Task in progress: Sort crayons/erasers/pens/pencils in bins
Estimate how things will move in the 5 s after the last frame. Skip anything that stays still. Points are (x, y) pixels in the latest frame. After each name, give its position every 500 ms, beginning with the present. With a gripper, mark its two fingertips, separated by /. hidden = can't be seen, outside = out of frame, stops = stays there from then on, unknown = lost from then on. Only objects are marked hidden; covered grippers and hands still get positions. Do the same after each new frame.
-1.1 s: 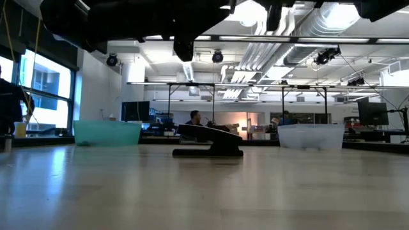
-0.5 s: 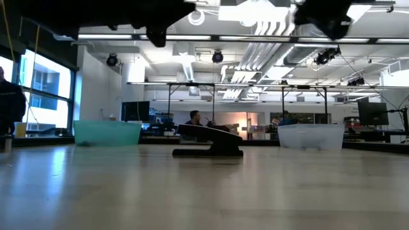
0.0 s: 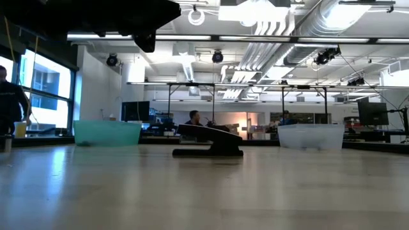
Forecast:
robot's left gripper: (183, 13)/(182, 10) (183, 12)/(182, 11) (182, 11)/(182, 10) (181, 6)/(180, 5) (173, 2)/(172, 1) outside (162, 9)/(161, 9) (150, 2)/(149, 1) (130, 19)/(129, 19) (109, 20)/(109, 20) (100, 30)/(100, 30)
robot's right gripper: outside outside outside outside outside (311, 2)/(311, 2) (251, 41)/(251, 41) (295, 36)/(295, 36) (315, 43)/(315, 43) (319, 46)/(319, 46) (319, 45)/(319, 45)

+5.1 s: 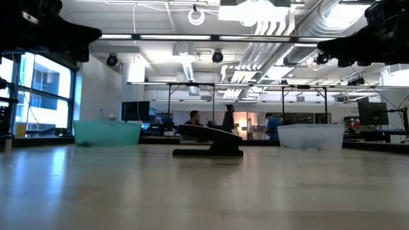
robot's left gripper: (102, 34)/(102, 34) (110, 49)/(109, 48) (110, 53)/(110, 53) stops
robot's right gripper: (318, 46)/(318, 46) (313, 56)/(313, 56) (313, 59)/(313, 59) stops

